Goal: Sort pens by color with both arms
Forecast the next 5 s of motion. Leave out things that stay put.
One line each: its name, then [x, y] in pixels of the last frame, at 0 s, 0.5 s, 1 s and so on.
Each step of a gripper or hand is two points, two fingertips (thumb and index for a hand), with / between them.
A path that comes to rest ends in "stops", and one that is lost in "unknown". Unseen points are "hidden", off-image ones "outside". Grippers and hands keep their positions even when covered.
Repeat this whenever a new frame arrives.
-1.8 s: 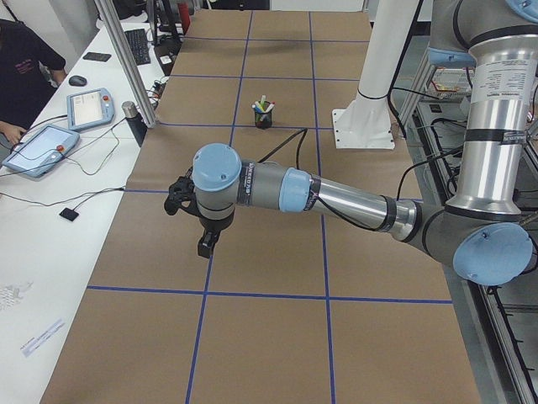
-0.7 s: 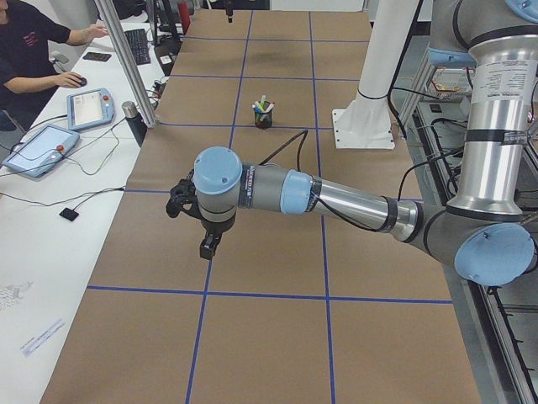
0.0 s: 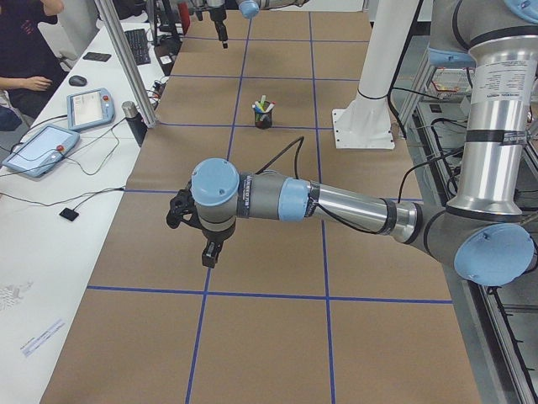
upper left hand: [45, 79]/[51, 83] [36, 85]/[42, 89] [27, 90]/[34, 94] [27, 97]/[34, 100] [28, 99]/[35, 103] stops
robot's left gripper: [214, 260]/[225, 229] [216, 267]/[227, 236] [218, 270]/[228, 239] [219, 268]/[229, 237] stops
robot's right gripper: [226, 49]/[222, 42] [230, 72]/[227, 64] [236, 92]/[232, 82] [245, 105]/[240, 93] [249, 110]/[243, 99] [255, 113]/[250, 103] [257, 113]/[253, 104] [253, 110]/[249, 102] [251, 109]/[248, 102] [254, 111]/[251, 105] [256, 112]/[253, 106]

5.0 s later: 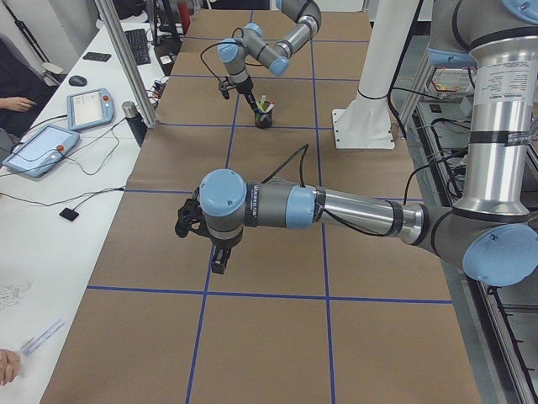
blue marker: [262, 114] [262, 114] [262, 114] [262, 114] [262, 114] [262, 114] [262, 114] [259, 109] [252, 98] [245, 87] [244, 78]
lower right hand: [8, 353]/[18, 359] [8, 353]/[18, 359] [8, 353]/[18, 359] [8, 354]/[17, 360] [8, 355]/[17, 361] [9, 361]/[17, 367] [7, 367]/[13, 372] [3, 371]/[8, 375] [2, 382]/[7, 384] [2, 392]/[6, 393] [4, 387]/[11, 390]
robot's left gripper: [222, 265]/[232, 234] [222, 266]/[232, 235] [222, 266]/[232, 235] [222, 266]/[232, 235] [222, 266]/[232, 235] [223, 263]/[233, 232] [223, 262]/[233, 231] [223, 262]/[233, 231] [223, 262]/[233, 231] [219, 253]/[228, 222] [212, 204]/[216, 177]
robot's right gripper: [256, 112]/[253, 106] [256, 112]/[254, 107] [256, 112]/[254, 108] [256, 112]/[255, 108] [256, 111]/[254, 108] [255, 110]/[254, 108] [255, 110]/[254, 108] [253, 108]/[252, 106] [247, 98]/[246, 96] [238, 78]/[237, 76] [230, 59]/[230, 57]

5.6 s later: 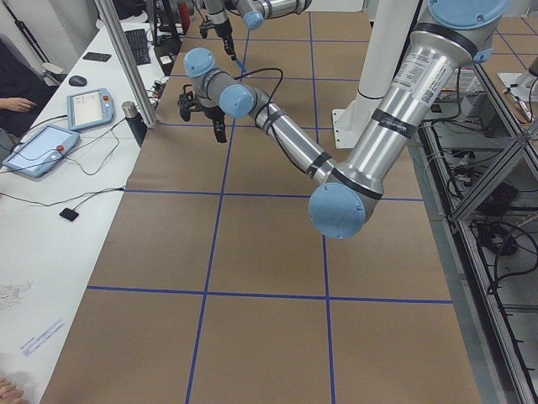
blue marker: [241, 68] [240, 77] [236, 87] [237, 96] [238, 105] [240, 110] stops
lower right hand: [6, 380]/[16, 387] [7, 379]/[17, 386] [7, 379]/[17, 386] [7, 378]/[17, 385] [7, 377]/[16, 384] [7, 375]/[16, 381] [8, 371]/[18, 377] [10, 367]/[19, 372] stops
robot's left gripper: [225, 140]/[223, 119] [235, 106]/[230, 89] [243, 99]/[237, 84] [244, 99]/[238, 85] [244, 99]/[238, 85] [247, 101]/[242, 87] [257, 108]/[252, 94] [263, 107]/[259, 95] [263, 109]/[262, 97] [264, 110]/[264, 99] [269, 110]/[268, 101]
robot's right gripper: [235, 60]/[235, 58] [232, 69]/[233, 67] [228, 81]/[228, 79] [236, 92]/[236, 90] [238, 95]/[238, 92] [231, 90]/[232, 82] [218, 73]/[221, 65] stops

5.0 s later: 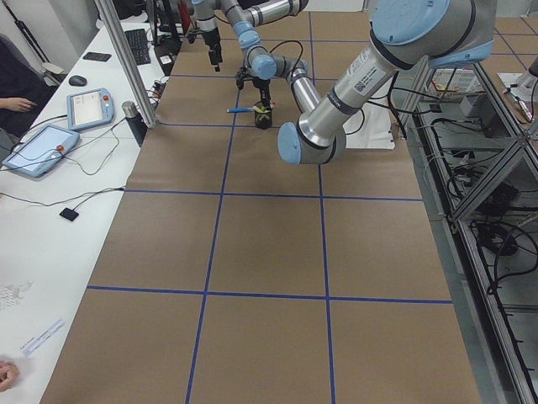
white marker with red cap: [266, 114] [266, 114] [266, 114] [266, 114] [264, 112] [253, 105] [243, 97] [235, 96] [230, 100] [229, 105] [236, 111]
upper left hand: [29, 100]/[36, 104] [29, 100]/[36, 104] [29, 100]/[36, 104] [29, 100]/[36, 104] [29, 100]/[36, 104] [29, 101]/[37, 105] [29, 101]/[37, 105] [25, 89]/[32, 94] [15, 64]/[22, 70] [8, 44]/[15, 52] [8, 41]/[16, 47]
robot's left gripper: [269, 110]/[269, 101] [271, 110]/[271, 103] [272, 109]/[272, 104] [273, 109]/[273, 106] [275, 104]/[275, 102] [280, 93]/[280, 90] [263, 85]/[263, 82] [240, 90]/[241, 88] [233, 98]/[234, 95] [238, 101]/[238, 98] [243, 103]/[244, 97]

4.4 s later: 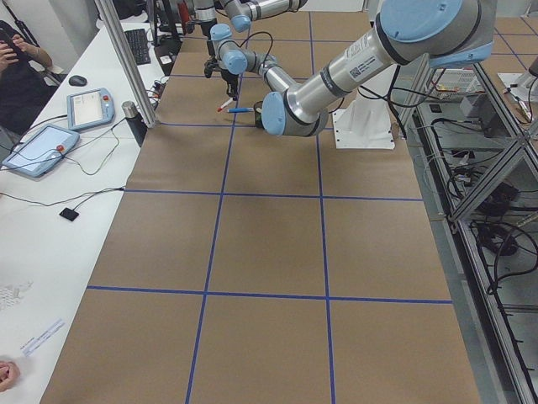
white marker with red cap: [227, 104] [234, 110] [241, 115] stops
upper left hand: [8, 45]/[15, 53] [8, 42]/[16, 49] [9, 39]/[17, 45] [10, 45]/[19, 51] [9, 44]/[17, 48] [7, 43]/[14, 46] stops
upper right hand: [16, 36]/[12, 40] [10, 36]/[6, 41] [5, 36]/[1, 41] [13, 35]/[8, 42] [9, 32]/[4, 39] [6, 31]/[3, 37] stops
lower right hand: [8, 364]/[17, 369] [8, 364]/[17, 369] [8, 364]/[17, 369] [8, 364]/[17, 369] [8, 364]/[17, 369] [8, 364]/[17, 369] [8, 364]/[17, 369] [16, 353]/[27, 360] [20, 347]/[33, 354] [18, 347]/[29, 349] [16, 347]/[26, 344]
lower left hand: outside outside outside outside outside outside outside outside [5, 342]/[11, 338] [8, 343]/[18, 338] [12, 345]/[24, 338]
robot's left gripper: [236, 101]/[236, 98] [242, 102]/[243, 98] [241, 101]/[243, 93] [231, 95]/[234, 88] [226, 115]/[229, 107] [223, 129]/[227, 121] [225, 135]/[229, 127] stops
robot's right gripper: [216, 64]/[218, 58] [216, 64]/[218, 58] [215, 64]/[217, 58] [214, 65]/[218, 59] [220, 76]/[228, 68] [241, 88]/[249, 78] [258, 102]/[265, 91] [265, 106]/[270, 95] [269, 108]/[270, 99] [271, 109]/[272, 101] [272, 110]/[273, 103]

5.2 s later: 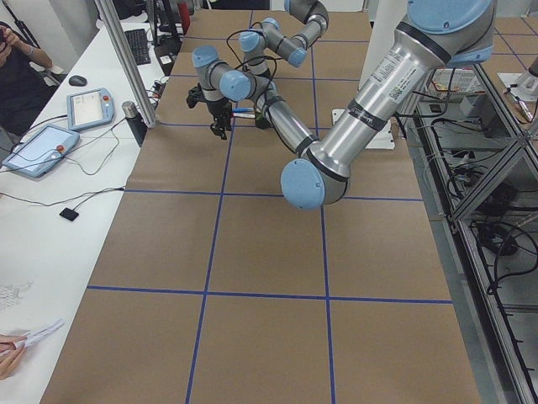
green highlighter: [265, 114] [265, 114] [265, 114] [265, 114] hidden hidden hidden hidden hidden hidden [235, 124]
lower right hand: [15, 347]/[25, 343] [14, 350]/[24, 347] [13, 354]/[22, 351] [12, 356]/[21, 354] [13, 355]/[21, 354] [15, 354]/[24, 354] [17, 352]/[28, 354] [20, 349]/[30, 353] [21, 342]/[30, 346] [23, 336]/[29, 338] [24, 332]/[29, 334]
lower left hand: [13, 346]/[26, 338] [10, 349]/[20, 343] [7, 351]/[15, 349] [5, 353]/[12, 352] [7, 351]/[15, 350] [6, 347]/[15, 345] [5, 343]/[14, 338] [4, 339]/[14, 333] [6, 337]/[17, 328] [8, 334]/[20, 324] [8, 333]/[22, 322]
robot's right gripper: [272, 110]/[273, 103] [272, 109]/[273, 105] [272, 108]/[273, 106] [272, 104]/[272, 102] [273, 89]/[273, 87] [260, 76]/[261, 74] [239, 86]/[239, 84] [235, 100]/[235, 97] [236, 106]/[237, 104] [234, 105]/[236, 98] [225, 85]/[226, 75]

